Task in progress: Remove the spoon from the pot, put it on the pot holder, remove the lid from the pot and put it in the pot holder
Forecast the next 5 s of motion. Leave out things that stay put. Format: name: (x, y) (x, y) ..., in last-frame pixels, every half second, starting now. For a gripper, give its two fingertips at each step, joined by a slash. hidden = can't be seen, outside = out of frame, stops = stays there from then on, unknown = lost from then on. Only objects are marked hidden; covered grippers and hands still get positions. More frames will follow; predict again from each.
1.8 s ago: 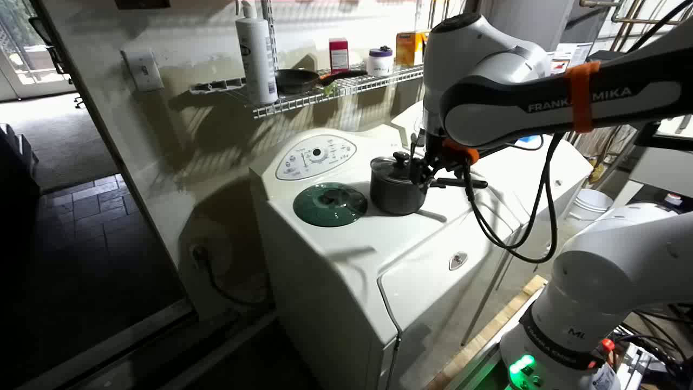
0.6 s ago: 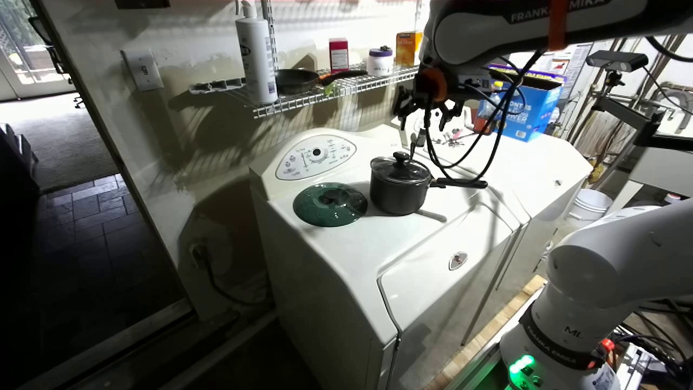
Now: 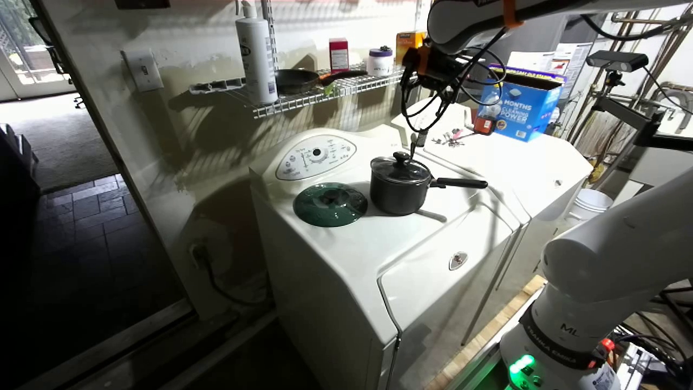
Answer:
gripper: (438, 111)/(409, 101) (447, 107)/(418, 101) (447, 107)/(417, 103) (441, 110)/(413, 113) (433, 117)/(411, 124) (422, 128)/(408, 137) (422, 138)/(409, 145) (421, 138)/(411, 146) (420, 133)/(410, 142) (421, 138)/(410, 147) (417, 143)/(411, 149)

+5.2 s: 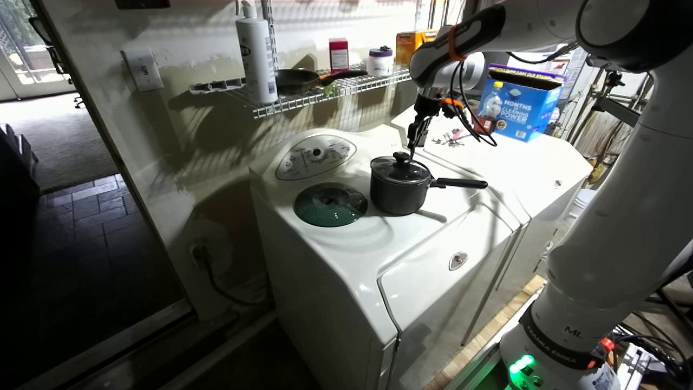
black spoon: (409, 160) (409, 159) (409, 158) (408, 156) (408, 153) (408, 148) (408, 145) (409, 141) (410, 138) (411, 133) (412, 129)
gripper: (415, 145)/(411, 148) (412, 145)/(411, 146) (411, 144)/(411, 144) (411, 140)/(410, 141) (410, 137)/(410, 138) (411, 131)/(411, 132) (412, 126)/(411, 127) (412, 123)/(412, 124) (414, 119)/(413, 119) (414, 116)/(413, 117) (414, 109)/(414, 109)

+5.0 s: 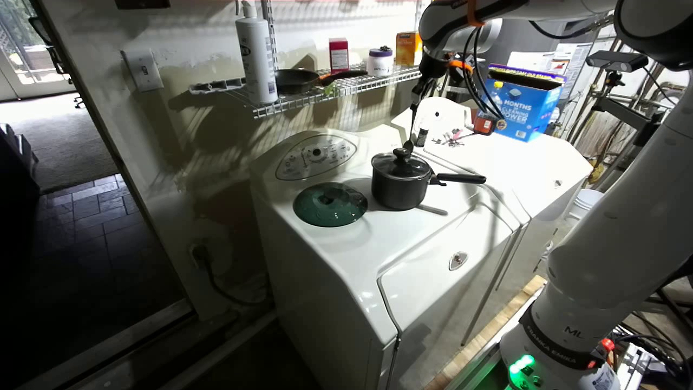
black spoon: (412, 129) (414, 124) (419, 120) (423, 128) (421, 136) (419, 142) (414, 147) (412, 151) (411, 152) (411, 154) (414, 165)
gripper: (414, 109)/(414, 109) (418, 103)/(417, 103) (424, 99)/(424, 99) (432, 108)/(431, 108) (432, 118)/(432, 118) (429, 124)/(429, 124) (424, 130)/(423, 130) (422, 133)/(422, 133) (421, 136)/(421, 135) (423, 137)/(419, 136) (430, 131)/(416, 128)

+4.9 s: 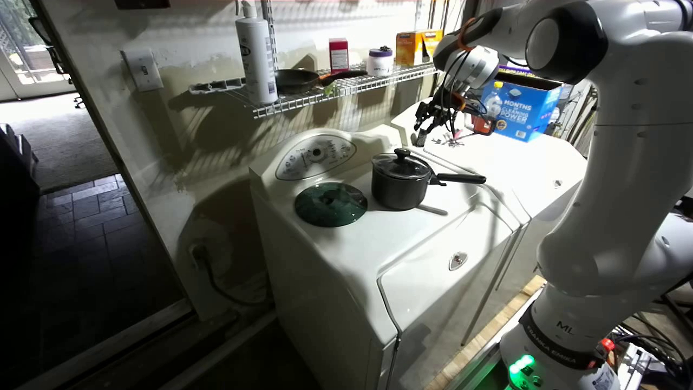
gripper: (428, 133)/(417, 130) (434, 125)/(416, 121) (438, 109)/(419, 107) (438, 100)/(418, 103) (429, 123)/(411, 127) (423, 145)/(407, 148) (416, 151)/(402, 155) (412, 152)/(401, 155) (410, 152)/(401, 155) (410, 149)/(398, 153) (404, 151)/(396, 154)

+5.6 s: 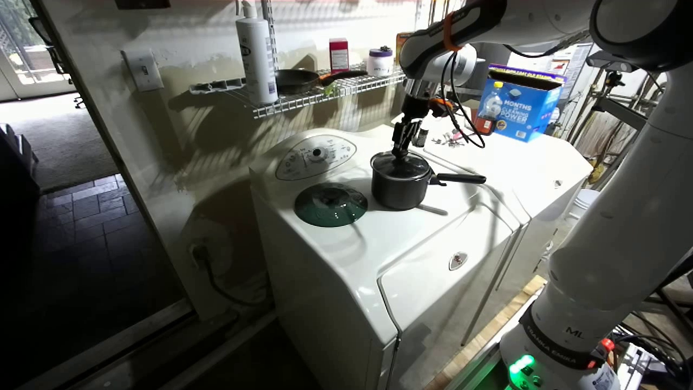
glass lid with black knob: (400, 164) (402, 157) (407, 150) (420, 147) (433, 144) (443, 144) (443, 156) (440, 163) (437, 170) (435, 173) (435, 176)
gripper: (404, 151)/(396, 154) (405, 147)/(397, 150) (413, 135)/(405, 137) (439, 111)/(428, 113) (451, 117)/(440, 117) (450, 134)/(438, 135) (451, 146)/(439, 147) (448, 155)/(436, 155) (444, 161)/(433, 162) stops

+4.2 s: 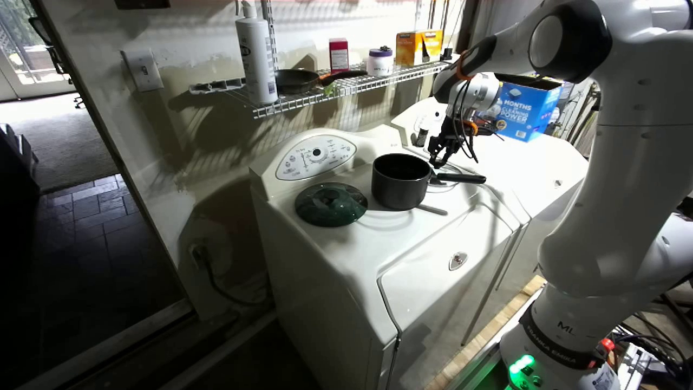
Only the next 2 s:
gripper: (444, 163)/(433, 163) (444, 163)/(433, 164) (446, 160)/(431, 161) (449, 143)/(430, 144) (458, 107)/(437, 110)

